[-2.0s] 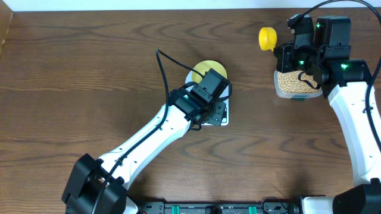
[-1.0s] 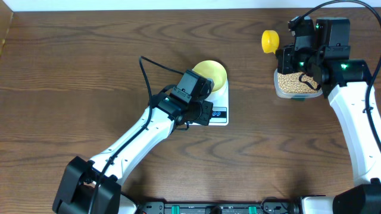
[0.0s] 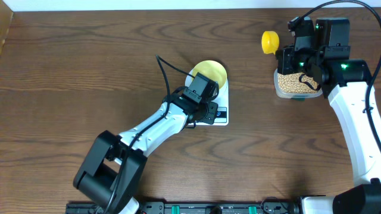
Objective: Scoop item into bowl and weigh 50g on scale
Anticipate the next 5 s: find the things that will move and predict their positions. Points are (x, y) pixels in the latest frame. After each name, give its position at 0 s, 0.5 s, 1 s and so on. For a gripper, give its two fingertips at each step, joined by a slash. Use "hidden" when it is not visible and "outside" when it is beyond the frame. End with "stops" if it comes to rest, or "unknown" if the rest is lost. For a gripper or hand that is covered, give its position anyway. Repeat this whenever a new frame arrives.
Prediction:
robot's left gripper: (210, 112)/(211, 112) (210, 113)/(211, 114) (210, 113)/(211, 113) (210, 113)/(211, 113) (210, 112)/(211, 112) (209, 112)/(210, 113) (208, 112)/(209, 113) (208, 114)/(209, 114) (208, 115)/(209, 115) (208, 115)/(209, 115) (204, 119)/(204, 119)

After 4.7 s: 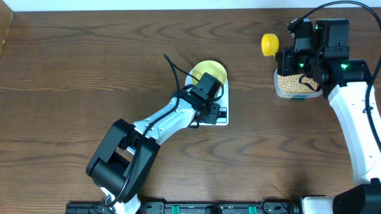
yellow measuring scoop: (271, 47) (269, 49) (267, 48) (266, 41) (265, 43) (266, 43) (267, 41) (268, 35) (268, 29) (269, 27) (264, 27)
robot's left gripper: (208, 115)/(209, 115) (204, 108)/(205, 108) (144, 118)/(161, 120) (115, 128)/(151, 128) stops
robot's right gripper: (277, 56)/(277, 56) (277, 57)/(277, 57) (273, 58)/(273, 58) (274, 50)/(274, 50) (274, 54)/(274, 54) (274, 54)/(274, 54) (274, 51)/(274, 51) (274, 46)/(274, 46) (274, 41)/(274, 41) (275, 39)/(275, 39) (270, 39)/(270, 39)

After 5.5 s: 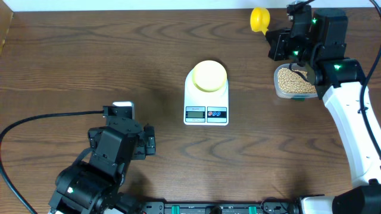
yellow measuring scoop: (261, 22) (256, 23) (257, 19) (260, 14) (259, 13) (259, 14) (264, 22) (267, 25) (272, 26) stops
robot's left gripper: (111, 127)/(148, 127) (111, 127)/(148, 127) (113, 118)/(150, 117) (149, 105)/(182, 109) (182, 109)/(183, 109) (193, 112)/(194, 113) (196, 119)/(197, 119) (203, 109)/(204, 110) (201, 109)/(201, 109) (206, 112)/(207, 112) (208, 109)/(209, 109)
robot's right gripper: (267, 35)/(267, 35) (260, 39)/(260, 39) (265, 30)/(265, 30) (265, 27)/(265, 27) (264, 28)/(264, 28) (265, 29)/(265, 29) (269, 34)/(269, 34) (272, 37)/(272, 37) (277, 39)/(277, 39) stops

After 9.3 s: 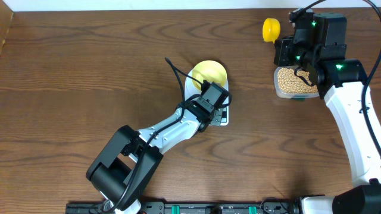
yellow measuring scoop: (272, 32) (272, 33) (272, 33) (272, 33) (272, 34) (269, 34) (266, 32) (264, 37) (263, 40) (262, 38) (261, 36)
robot's left gripper: (209, 111)/(210, 111) (209, 112)/(210, 112) (209, 113)/(210, 113) (209, 113)/(210, 113) (207, 117)/(207, 117) (183, 107)/(185, 108) (126, 120)/(155, 117) (120, 134)/(153, 131) (119, 135)/(153, 131) (124, 126)/(157, 123) (154, 122)/(176, 123)
robot's right gripper: (277, 43)/(277, 43) (277, 44)/(277, 44) (277, 44)/(277, 44) (277, 44)/(277, 44) (277, 45)/(277, 45) (274, 45)/(274, 45) (272, 44)/(272, 44) (271, 47)/(271, 47) (271, 51)/(271, 51) (270, 45)/(270, 45) (269, 48)/(269, 48)

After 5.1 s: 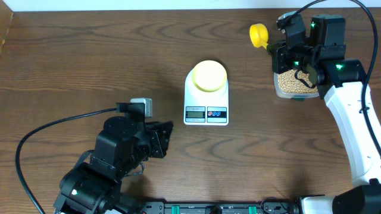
robot's left gripper: (164, 124)/(171, 124) (184, 123)/(185, 123) (200, 115)/(201, 115) (203, 110)/(204, 110) (205, 107)/(205, 107) (210, 107)/(211, 107) (211, 110)/(212, 110) (210, 110)/(211, 111) (209, 113)/(210, 113) stops

